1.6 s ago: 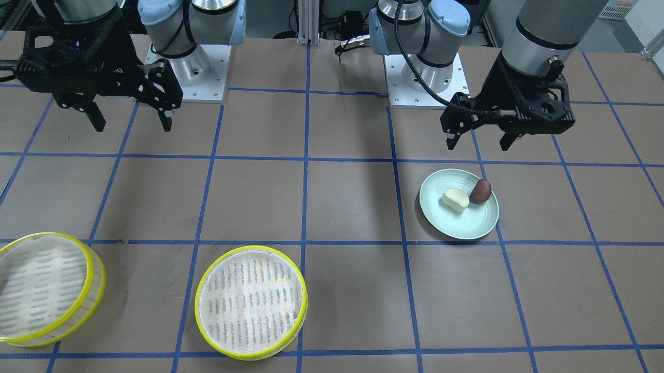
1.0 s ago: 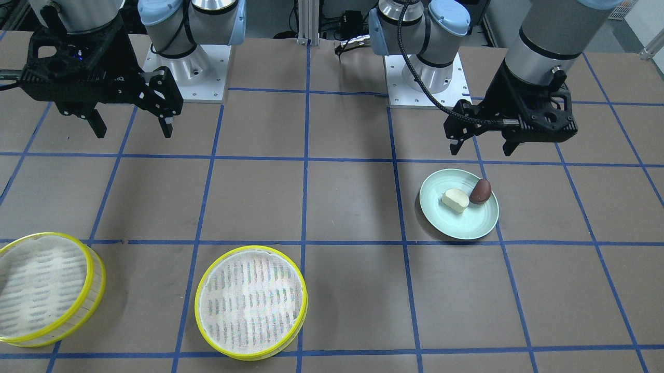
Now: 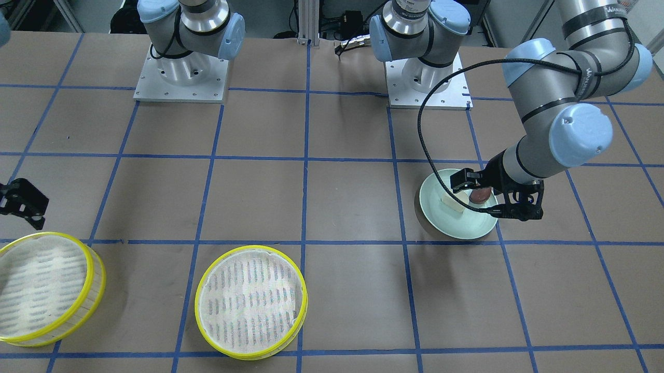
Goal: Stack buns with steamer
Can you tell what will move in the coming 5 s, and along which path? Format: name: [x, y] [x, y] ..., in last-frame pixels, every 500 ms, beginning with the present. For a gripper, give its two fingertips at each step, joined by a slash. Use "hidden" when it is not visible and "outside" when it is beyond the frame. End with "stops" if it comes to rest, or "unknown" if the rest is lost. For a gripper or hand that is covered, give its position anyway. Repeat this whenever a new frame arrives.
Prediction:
white bun: [454, 200] [454, 200] [454, 200] [460, 207] [449, 225] [390, 246] [331, 266] [284, 284] [285, 289] [285, 293] [285, 296]
yellow-rimmed steamer tray: [44, 288] [44, 288] [44, 288] [44, 288] [43, 286] [43, 281] [42, 276] [47, 273] [77, 274] [106, 275] [151, 277]
robot's left gripper: [492, 191]/[455, 189] [478, 197]/[445, 196] [467, 202]/[442, 201] [462, 209]/[458, 209] [467, 233]/[464, 233] [402, 266]/[400, 266] [317, 283]/[315, 283] [291, 290]/[289, 290] [294, 290]/[275, 291] [310, 283]/[271, 285] [401, 269]/[358, 267]
robot's right gripper: [41, 225]/outside outside outside outside outside outside outside outside outside [12, 269]/[7, 269] [104, 270]/[100, 269]

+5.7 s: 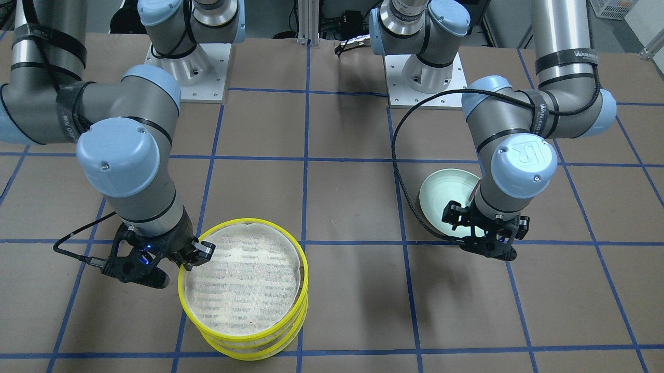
brown bun: hidden hidden hidden [480, 192] [480, 194] [479, 196] [479, 210] [451, 232] [395, 259] [325, 266] [279, 273]
robot's left gripper: [497, 236]/[456, 226] [499, 204]/[465, 192] [491, 192]/[459, 179] [494, 197]/[462, 185] [492, 199]/[462, 187] [485, 201]/[471, 196] [480, 212]/[475, 210] [473, 234]/[469, 234] [410, 261]/[406, 261] [320, 268]/[316, 268] [281, 275]/[277, 276]
robot's right gripper: [190, 266]/[186, 265] [196, 274]/[191, 273] [192, 279]/[188, 278] [192, 279]/[188, 278] [193, 280]/[189, 279] [196, 281]/[192, 280] [196, 279]/[192, 278] [198, 279]/[187, 276] [197, 243]/[160, 237] [184, 158]/[129, 159] [188, 131]/[130, 141]

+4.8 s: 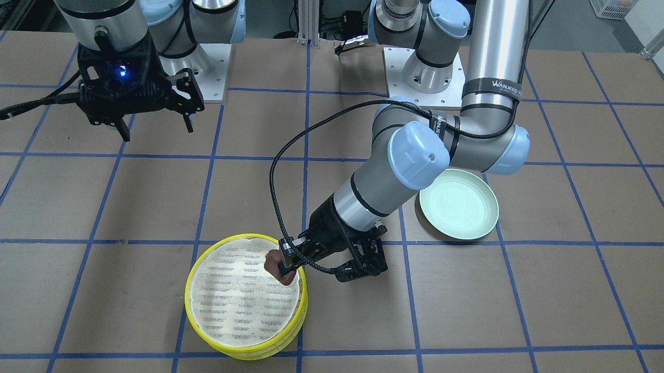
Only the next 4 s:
brown bun: [278, 266] [282, 284] [284, 296] stops
robot's left gripper: [287, 270]/[284, 271] [286, 280]/[268, 285] [311, 273]/[270, 279] [419, 252]/[370, 247] [470, 201]/[420, 192] [467, 174]/[419, 167] [467, 167]/[420, 160] [468, 168]/[421, 161] [470, 173]/[422, 167]
robot's right gripper: [189, 132]/[131, 140] [179, 135]/[120, 145] [178, 138]/[120, 147] [176, 142]/[117, 149] [172, 147]/[112, 152] [172, 148]/[112, 153] [169, 149]/[109, 153] [162, 150]/[102, 154] [163, 151]/[103, 153]

